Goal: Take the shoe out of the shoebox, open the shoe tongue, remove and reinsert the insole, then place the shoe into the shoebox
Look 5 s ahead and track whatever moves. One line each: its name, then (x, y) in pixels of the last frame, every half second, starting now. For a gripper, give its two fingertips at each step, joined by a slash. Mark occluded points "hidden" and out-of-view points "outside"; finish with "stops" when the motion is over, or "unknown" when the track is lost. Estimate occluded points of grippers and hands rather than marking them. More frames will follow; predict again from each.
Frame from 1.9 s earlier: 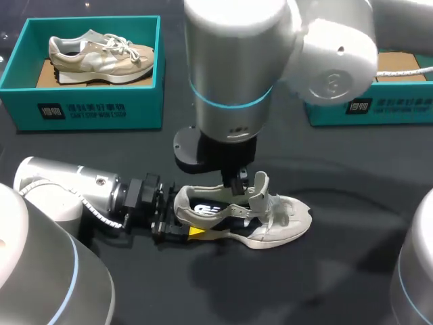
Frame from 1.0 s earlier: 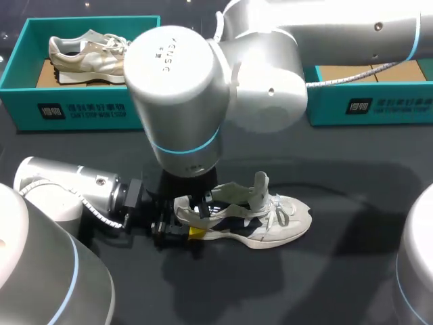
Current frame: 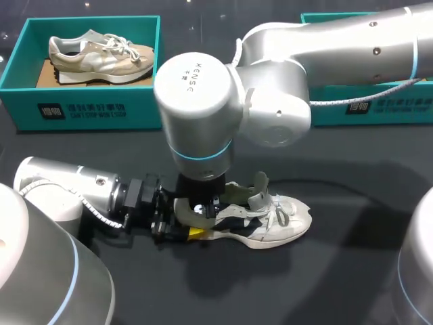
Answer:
robot's right gripper: (211, 207)/(211, 206) (227, 213)/(227, 213) (237, 215)/(237, 212) (237, 220)/(238, 207) (238, 223)/(238, 213) (238, 222)/(239, 215) (240, 223)/(240, 218) (236, 224)/(236, 223) (239, 218)/(239, 217) (242, 210)/(241, 209) (247, 202)/(246, 201)

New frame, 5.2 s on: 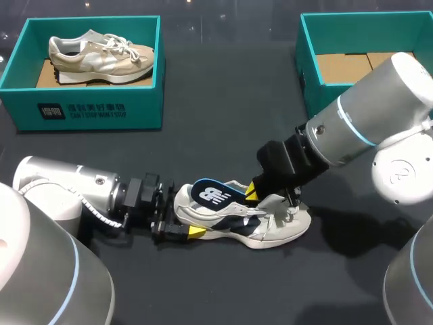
black insole with white logo: (244, 208) (229, 206) (222, 205) (220, 205) (221, 204) (221, 204) (221, 204) (221, 204) (209, 197) (195, 185) (188, 166)
robot's right gripper: (248, 201)/(248, 200) (229, 198)/(229, 197) (218, 197)/(218, 197) (222, 205)/(217, 190) (221, 197)/(216, 182) (206, 200)/(203, 188) (200, 204)/(199, 195) (196, 207)/(195, 202) (186, 199)/(185, 198) (179, 194)/(179, 192) (153, 156)/(153, 155)

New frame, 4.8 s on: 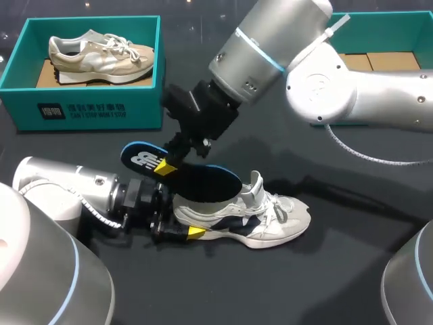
black insole with white logo: (184, 173) (194, 156) (214, 132) (245, 119) (284, 129) (296, 151) (300, 170) (291, 181) (287, 183) stops
robot's left gripper: (208, 202)/(204, 231) (208, 202)/(204, 231) (208, 202)/(204, 231) (208, 202)/(204, 231) (208, 202)/(204, 231) (208, 202)/(204, 231) (208, 202)/(204, 231) (208, 202)/(204, 231) (206, 200)/(203, 231) (192, 198)/(188, 230) (185, 194)/(180, 227)
robot's right gripper: (158, 176)/(158, 175) (169, 155)/(169, 153) (189, 126)/(189, 124) (220, 109)/(219, 107) (259, 116)/(259, 114) (273, 134)/(272, 133) (278, 156)/(278, 154) (272, 161)/(271, 160) (269, 163)/(268, 161) stops

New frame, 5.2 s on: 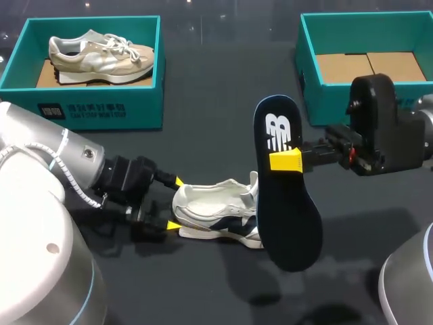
white and navy sneaker: (242, 215) (242, 215) (242, 215) (242, 215) (242, 215) (241, 215) (240, 214) (238, 213) (229, 209) (214, 205) (208, 206)
robot's left gripper: (185, 194)/(179, 227) (184, 186)/(179, 222) (188, 184)/(183, 220) (195, 179)/(190, 213) (213, 165)/(207, 200) (228, 170)/(224, 203) (232, 185)/(229, 205) (232, 195)/(231, 196) (228, 190)/(227, 191) (220, 184)/(219, 185) (217, 189)/(216, 189)

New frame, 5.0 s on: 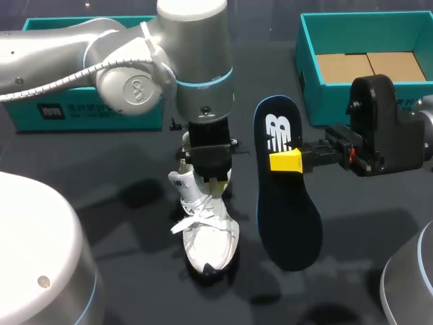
white and navy sneaker: (208, 206) (215, 212) (219, 216) (223, 217) stops
black insole with white logo: (287, 183) (287, 183) (287, 183) (287, 183) (287, 183) (287, 183) (287, 183) (287, 183) (287, 183) (287, 183) (297, 173)
robot's left gripper: (217, 189)/(216, 189) (224, 197)/(223, 197) (232, 204)/(230, 204) (247, 202)/(232, 203) (268, 157)/(229, 166) (252, 143)/(215, 158) (253, 124)/(223, 147) (256, 105)/(237, 133) (248, 95)/(237, 126) (237, 95)/(232, 126) (232, 92)/(228, 123)
robot's right gripper: (268, 163)/(268, 162) (268, 163)/(268, 162) (268, 163)/(268, 162) (268, 163)/(268, 162) (268, 163)/(268, 162) (268, 163)/(268, 162) (268, 163)/(268, 162) (268, 163)/(267, 162) (268, 163)/(267, 162) (268, 163)/(268, 162) (280, 144)/(279, 143)

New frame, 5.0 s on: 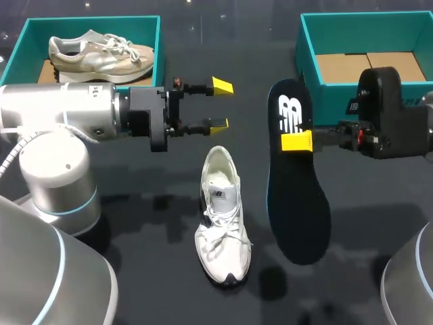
black insole with white logo: (297, 173) (288, 153) (289, 138) (286, 124) (276, 114) (269, 110) (258, 122) (254, 125) (250, 126) (246, 127) (244, 128)
robot's left gripper: (232, 92)/(228, 123) (231, 92)/(227, 122) (232, 91)/(228, 122) (232, 92)/(228, 122) (231, 92)/(227, 122) (232, 92)/(229, 123) (247, 92)/(242, 122) (249, 101)/(246, 119) (248, 108)/(246, 120) (249, 116)/(248, 118) (233, 118)/(233, 120)
robot's right gripper: (280, 144)/(279, 143) (271, 123)/(271, 123) (278, 101)/(278, 102) (263, 87)/(262, 88) (258, 77)/(258, 79) (254, 76)/(254, 78) (242, 89)/(243, 91) (241, 91)/(241, 93) (236, 93)/(236, 95) (236, 94)/(236, 96) (245, 83)/(244, 105)

